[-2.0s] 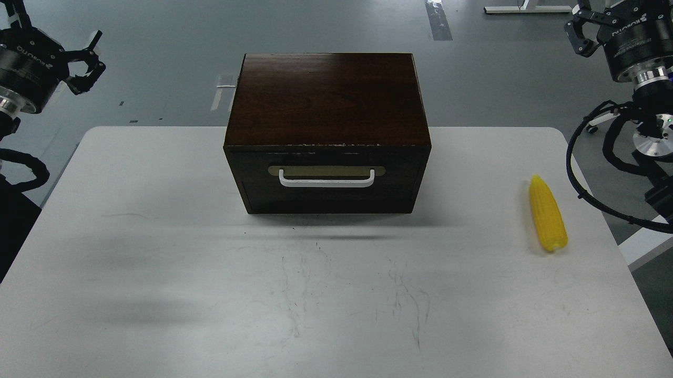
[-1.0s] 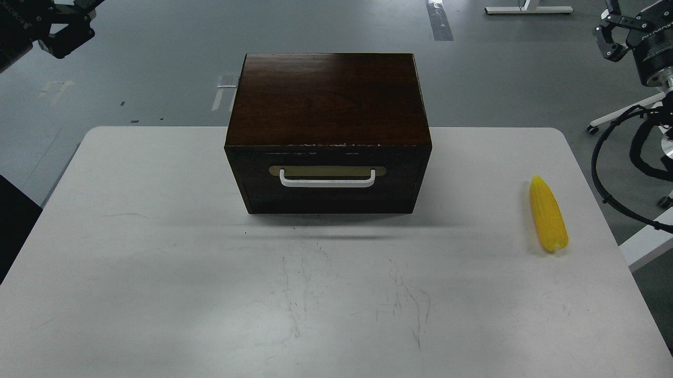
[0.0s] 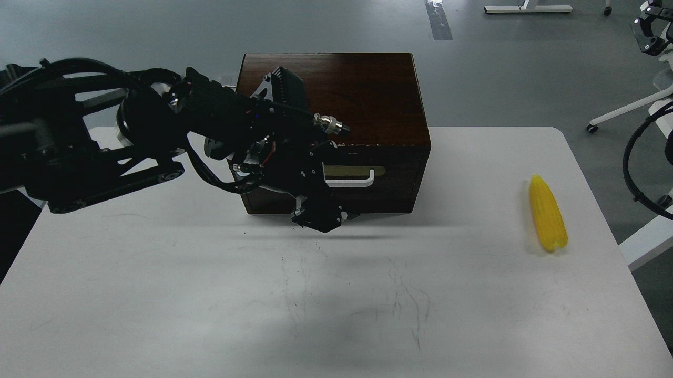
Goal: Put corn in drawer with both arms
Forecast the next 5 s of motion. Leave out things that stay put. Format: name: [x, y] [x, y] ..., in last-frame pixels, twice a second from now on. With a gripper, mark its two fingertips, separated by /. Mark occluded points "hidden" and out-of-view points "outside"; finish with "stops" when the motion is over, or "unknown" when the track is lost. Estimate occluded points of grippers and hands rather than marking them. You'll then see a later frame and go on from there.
dark wooden drawer with white handle: [327, 173] [327, 173] [327, 174] [327, 176] [327, 178] [328, 182] [328, 185] [328, 191] [327, 196] stops
robot's left gripper: [357, 210]/[349, 158] [319, 216]/[314, 170] [313, 220]/[308, 175] [323, 230]/[322, 183] [320, 241]/[320, 194] [324, 250]/[326, 201] [327, 265]/[333, 214] [332, 278]/[339, 226] [332, 278]/[339, 225] [336, 249]/[339, 196] [353, 14]/[322, 20]
robot's right gripper: outside outside outside outside outside outside outside outside outside outside outside/[657, 13]

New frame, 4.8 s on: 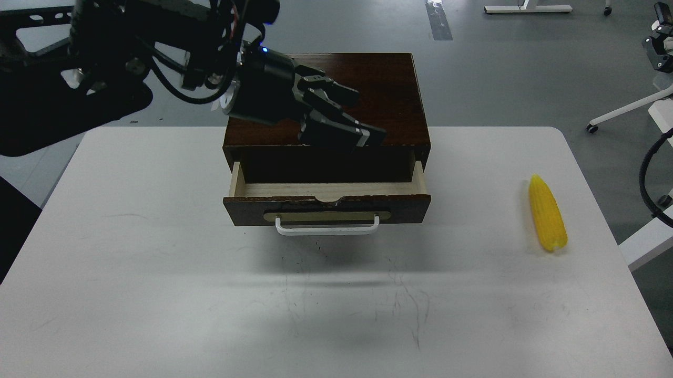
yellow corn cob: [548, 214] [548, 214] [548, 214] [546, 214] [550, 157] [459, 66] [340, 75] [306, 151] [319, 169] [315, 177] [310, 185]
robot's left gripper: [382, 149]/[360, 106] outside outside outside outside outside outside outside outside outside outside
robot's right gripper: outside outside/[642, 44] [566, 137]/[599, 152] [536, 189]/[557, 192] [537, 170]/[537, 170] outside [287, 66]/[287, 66] [290, 159]/[290, 159] [304, 180]/[307, 149] [301, 175]/[306, 131] outside

